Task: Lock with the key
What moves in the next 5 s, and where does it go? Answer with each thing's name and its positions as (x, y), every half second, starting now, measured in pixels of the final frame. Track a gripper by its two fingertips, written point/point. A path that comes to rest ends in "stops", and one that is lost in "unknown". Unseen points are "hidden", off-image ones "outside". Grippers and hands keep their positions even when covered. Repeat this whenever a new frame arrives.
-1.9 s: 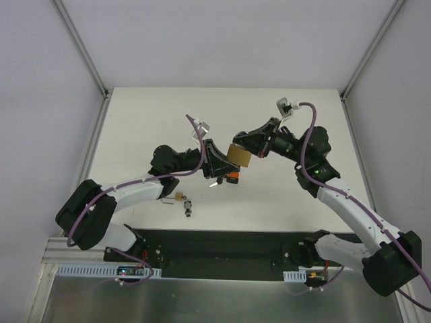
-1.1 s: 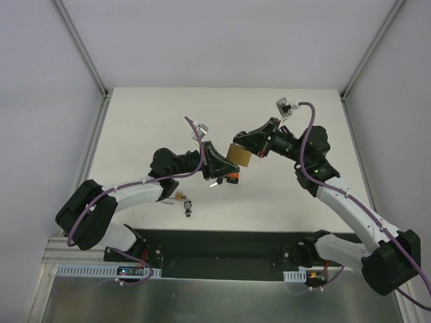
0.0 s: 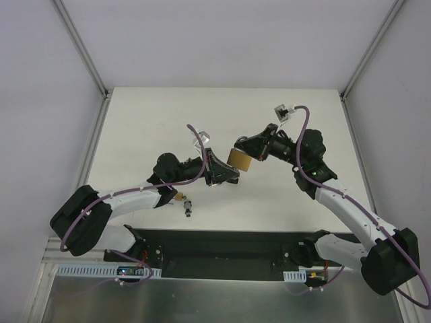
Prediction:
large brass padlock: (240, 155) (241, 156) (242, 158) (244, 154) (248, 142) (245, 159) (234, 195) (232, 201) stops
small silver keys: hidden hidden hidden hidden (232, 189) (226, 185) (224, 185) (224, 187) (222, 194) (218, 201) (217, 205)
robot's left gripper: (239, 174)/(239, 174) (239, 175)/(239, 176) (240, 180)/(240, 180) (237, 186)/(237, 186) (233, 194)/(233, 195) (227, 189)/(227, 189) (225, 190)/(225, 190) (225, 192)/(225, 192) (223, 195)/(223, 196) (220, 203)/(221, 203) (215, 204)/(219, 205)
robot's right gripper: (236, 142)/(236, 142) (238, 144)/(238, 143) (237, 146)/(238, 146) (240, 141)/(240, 141) (245, 129)/(245, 129) (241, 149)/(241, 149) (227, 189)/(227, 189) (224, 194)/(226, 195) (226, 186)/(234, 188) (234, 186)/(247, 187) (236, 182)/(251, 182)

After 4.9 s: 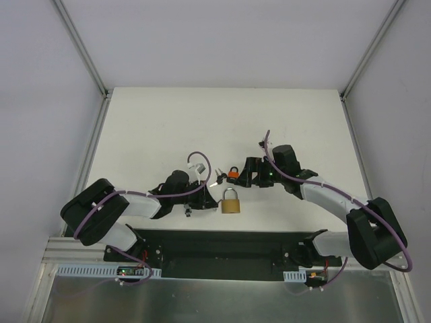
small brass padlock: hidden hidden hidden hidden hidden (178, 196) (181, 194) (181, 195) hidden hidden (191, 190)
robot's left gripper: (216, 204)/(219, 204) (209, 194)/(222, 197) (192, 186)/(209, 187) (169, 197)/(190, 191) (164, 198)/(184, 190) (169, 191)/(188, 184) (185, 182)/(201, 179) (182, 182)/(198, 183) (179, 193)/(192, 194) (186, 191)/(190, 191) (188, 187)/(188, 187)

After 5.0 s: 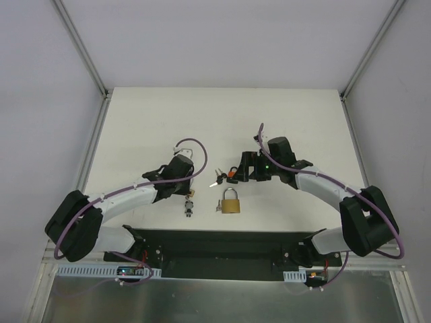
small brass padlock: (191, 190) (191, 191) hidden hidden hidden (207, 175) (210, 173) (210, 172) (210, 171) (213, 170) (216, 166)
key with figurine keychain: (189, 207) (188, 206) (188, 206) (189, 206) (191, 203) (198, 194) (204, 189) (203, 188) (204, 186) (208, 182) (210, 181)
robot's left gripper: (188, 187)/(189, 187) (184, 183)/(193, 186) (188, 189)/(197, 193) (192, 191)/(196, 192) (195, 184)/(199, 186) (205, 181)/(208, 184) (209, 177)/(212, 180) (209, 174)/(212, 177) (209, 173)/(212, 176) (204, 163)/(218, 176) (209, 164)/(217, 170)
robot's right gripper: (233, 178)/(249, 177) (230, 168)/(245, 167) (230, 168)/(245, 167) (231, 168)/(246, 167) (229, 167)/(243, 165) (215, 159)/(222, 152) (207, 163)/(211, 158) (207, 163)/(207, 161) (208, 163)/(208, 163) (209, 164)/(209, 164) (215, 157)/(215, 157)

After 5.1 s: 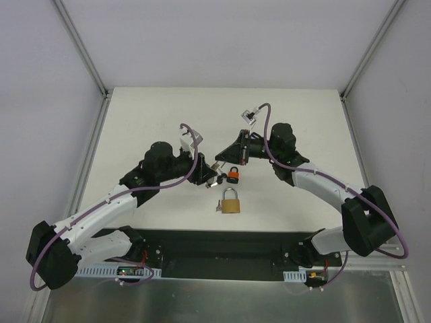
small brass padlock: (217, 165) (219, 165) (222, 164) (225, 163) stops
key with figurine keychain: (211, 180) (212, 180) (215, 180) (217, 180) (219, 180) (220, 178) (220, 178) (222, 181) (224, 182) (224, 182) (219, 178)
robot's left gripper: (211, 166)/(217, 171) (218, 169)/(219, 170) (219, 174)/(220, 175) (223, 170)/(224, 171) (229, 170)/(229, 171) (229, 168)/(230, 169) (229, 168)/(230, 169) (230, 170)/(230, 171) (230, 169)/(230, 170) (230, 168)/(230, 169) (227, 166)/(227, 167)
robot's right gripper: (216, 157)/(216, 157) (216, 157)/(216, 157) (218, 155)/(220, 153) (225, 151)/(228, 147) (231, 154)/(232, 150) (230, 154)/(230, 153) (230, 153)/(230, 153) (229, 153)/(229, 153) (228, 154)/(228, 154) stops

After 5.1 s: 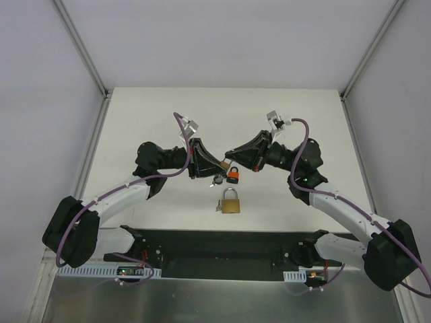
small brass padlock: (227, 161) (226, 159) (226, 152) (230, 144) (230, 145) (230, 144) (230, 144) (229, 145) (229, 144) (231, 156) (238, 178)
key with figurine keychain: (218, 178) (216, 172) (217, 170) (222, 165) (225, 163) (224, 162) (225, 163) (223, 169) (219, 179) (216, 181) (222, 183)
robot's left gripper: (227, 166)/(227, 167) (227, 162)/(226, 163) (225, 152)/(224, 161) (215, 150)/(218, 172) (222, 151)/(226, 168) (231, 157)/(231, 164) (231, 163)/(231, 166) (226, 172)/(226, 174) (222, 183)/(222, 185) (219, 179)/(220, 182) (226, 184)/(227, 187)
robot's right gripper: (225, 155)/(225, 155) (223, 154)/(223, 153) (225, 144)/(225, 144) (230, 137)/(230, 137) (229, 137)/(229, 137) (229, 136)/(229, 136) (229, 136)/(229, 136) (227, 139)/(227, 139) (228, 137)/(228, 137) (227, 143)/(227, 143) (239, 180)/(239, 180)

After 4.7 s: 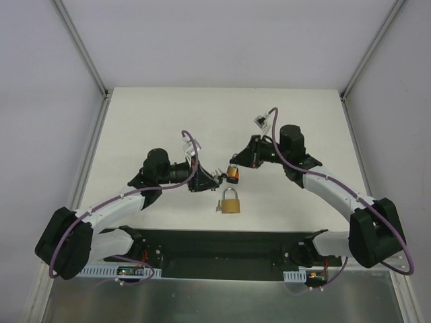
small brass padlock: (232, 167) (244, 187) (253, 204) stops
key with figurine keychain: (215, 181) (227, 185) (238, 189) (239, 190) (246, 198) (246, 200) (246, 204) (247, 201) stops
robot's left gripper: (219, 181)/(220, 183) (235, 187)/(236, 189) (242, 188)/(244, 190) (243, 191)/(244, 193) (251, 197)/(253, 199) (250, 199)/(252, 201) (250, 200)/(255, 204) (249, 182)/(261, 195) (236, 171)/(247, 182) (191, 158)/(208, 162) (159, 154)/(182, 157)
robot's right gripper: (231, 160)/(231, 160) (247, 191)/(247, 191) (251, 199)/(252, 199) (255, 197)/(258, 197) (257, 199)/(260, 199) (255, 205)/(257, 205) (259, 193)/(262, 194) (259, 181)/(275, 183) (259, 180)/(277, 182) (260, 174)/(279, 176) (275, 160)/(296, 160)

